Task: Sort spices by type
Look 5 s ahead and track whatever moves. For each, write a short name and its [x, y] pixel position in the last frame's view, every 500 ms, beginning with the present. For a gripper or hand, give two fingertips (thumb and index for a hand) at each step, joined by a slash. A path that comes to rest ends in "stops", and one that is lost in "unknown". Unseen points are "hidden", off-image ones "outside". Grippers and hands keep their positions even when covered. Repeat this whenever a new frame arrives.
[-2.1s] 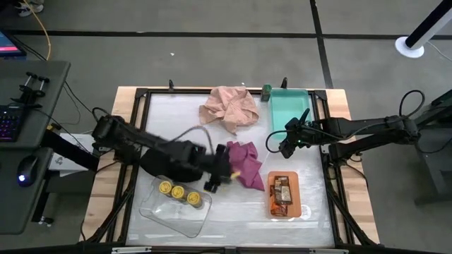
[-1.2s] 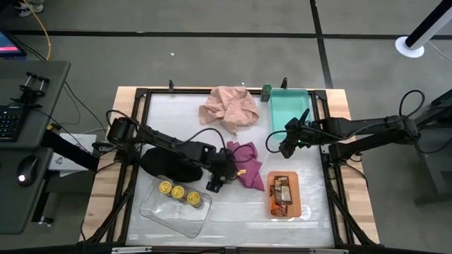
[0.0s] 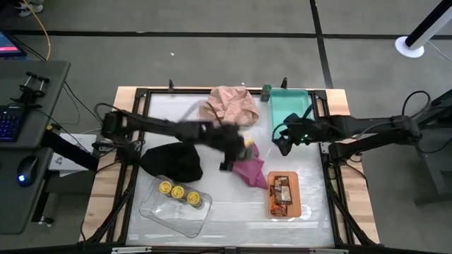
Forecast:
green-labeled spice bottle: [246, 144] [254, 90] [263, 102] [263, 106] [266, 109] [275, 133] [273, 142] [268, 145] [263, 148] [252, 131] [241, 114]
robot's left gripper: [244, 154]/[243, 161] [255, 86]/[257, 91] [266, 99]/[266, 104] [267, 103]/[267, 108] [267, 103]/[267, 112] [252, 112]/[253, 129] [256, 130]/[256, 148] [258, 133]/[258, 149] [262, 141]/[261, 155] [258, 141]/[257, 149] [240, 109]/[241, 117]
robot's right gripper: [273, 141]/[280, 134] [261, 129]/[265, 120] [257, 121]/[259, 113] [254, 122]/[255, 115] [257, 125]/[257, 119] [281, 149]/[284, 143] [270, 159]/[272, 151] [267, 159]/[267, 151] [266, 160]/[266, 151] [268, 156]/[269, 146] [261, 140]/[266, 126]

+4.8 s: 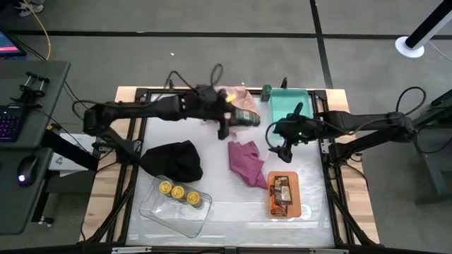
green-labeled spice bottle: [244, 117] [239, 112] [245, 116] [251, 116] [266, 115] [292, 110] [284, 99] stops
robot's left gripper: [244, 117]/[245, 125] [232, 106]/[232, 113] [243, 114]/[243, 120] [246, 114]/[246, 121] [237, 116]/[238, 129] [225, 126]/[227, 136] [224, 140]/[225, 149] [220, 132]/[220, 143] [211, 117]/[212, 129] [208, 103]/[211, 112] [205, 93]/[210, 102]
robot's right gripper: [270, 150]/[274, 134] [254, 126]/[256, 112] [246, 126]/[248, 113] [247, 124]/[248, 116] [261, 120]/[263, 112] [289, 110]/[297, 107] [282, 98]/[289, 97] [278, 97]/[285, 96] [275, 97]/[287, 97] [275, 100]/[287, 97] [271, 80]/[283, 79]

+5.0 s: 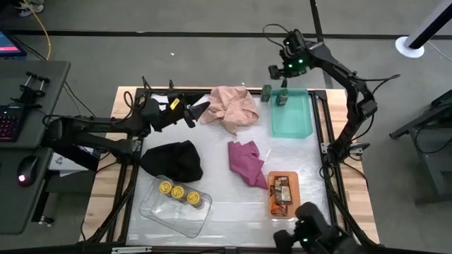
green-capped spice bottle: [266, 93] [266, 93] [266, 93] [265, 91] [271, 82] [301, 90] [294, 94] [289, 97] stops
robot's right gripper: [271, 80]/[283, 79] [261, 85]/[274, 83] [259, 88]/[272, 87] [262, 89]/[270, 88] [264, 74]/[272, 72] [298, 88]/[307, 86] [291, 91]/[299, 90] [286, 92]/[294, 91] [283, 95]/[291, 94] [281, 95]/[291, 93] [281, 93]/[292, 91]

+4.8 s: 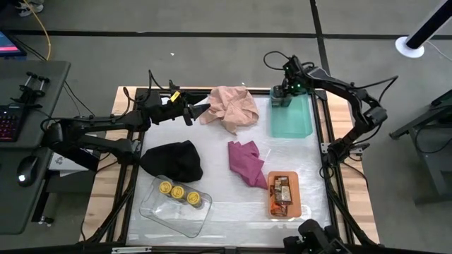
robot's left gripper: [208, 96]/[211, 105] [207, 95]/[211, 104] [210, 101]/[211, 111] [211, 106]/[210, 117] [203, 122]/[203, 123] [188, 130]/[188, 130] [184, 138]/[184, 138] [184, 139]/[184, 139] [184, 139]/[184, 139] [180, 140]/[180, 140] [175, 133]/[175, 133]
robot's right gripper: [281, 95]/[292, 94] [283, 87]/[294, 85] [276, 84]/[286, 81] [281, 112]/[291, 109] [285, 134]/[290, 132] [280, 142]/[280, 142] [285, 146]/[285, 146] [278, 149]/[278, 149] [279, 152]/[279, 152] [279, 155]/[279, 155] [285, 150]/[285, 150]

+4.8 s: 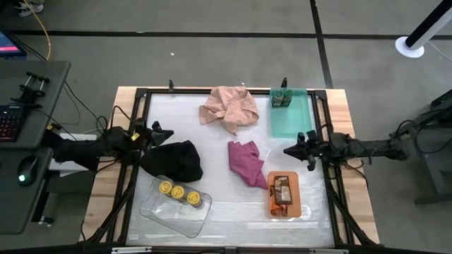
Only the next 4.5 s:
human hand: outside outside outside outside outside outside [2, 176]/[20, 160] [11, 174]/[23, 159] stops
robot's left gripper: [175, 133]/[175, 134] [175, 133]/[175, 133] [176, 136]/[176, 136] [178, 146]/[178, 146] stops

